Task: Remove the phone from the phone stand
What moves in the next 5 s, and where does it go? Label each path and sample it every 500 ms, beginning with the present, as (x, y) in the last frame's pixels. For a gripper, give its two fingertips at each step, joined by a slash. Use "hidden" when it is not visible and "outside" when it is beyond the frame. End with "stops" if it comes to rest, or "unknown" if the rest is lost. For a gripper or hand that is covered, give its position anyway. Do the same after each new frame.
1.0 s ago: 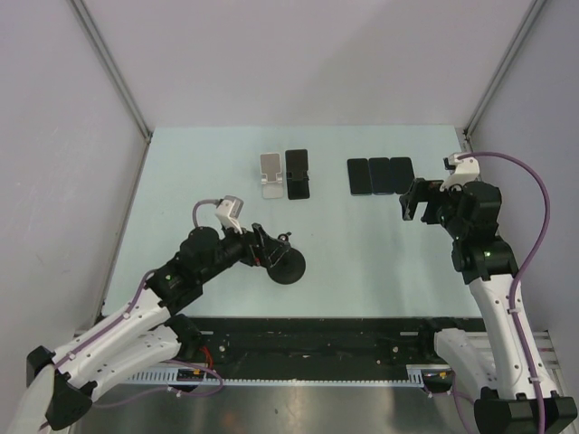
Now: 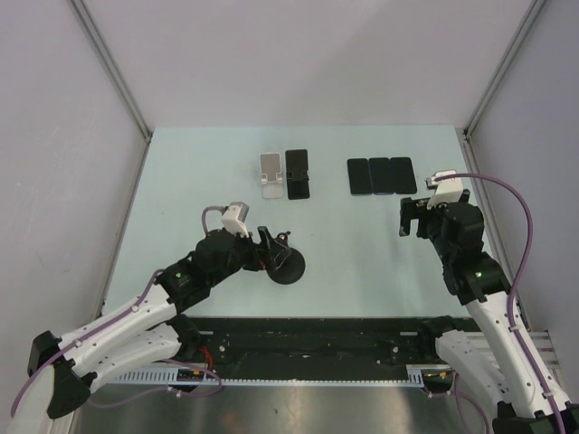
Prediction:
black round-base phone stand: (283, 259) (282, 258) (267, 248) (250, 218) (240, 182) (241, 171) stops
robot's left gripper: (265, 248)/(289, 249) (267, 245)/(288, 248) (252, 231)/(275, 239) (208, 195)/(234, 194) (218, 160)/(243, 159) (226, 152)/(249, 151) (222, 159)/(248, 158) (186, 150)/(220, 146) (154, 215)/(189, 217) (168, 233)/(201, 230) (169, 234)/(202, 232)
robot's right gripper: (403, 210)/(439, 205) (403, 211)/(439, 205) (405, 210)/(441, 205) (403, 211)/(439, 205) (401, 211)/(437, 205) (400, 212)/(436, 205) (400, 212)/(436, 205) (408, 208)/(445, 204) (432, 209)/(472, 212) (430, 230)/(469, 232) (431, 235)/(469, 237)

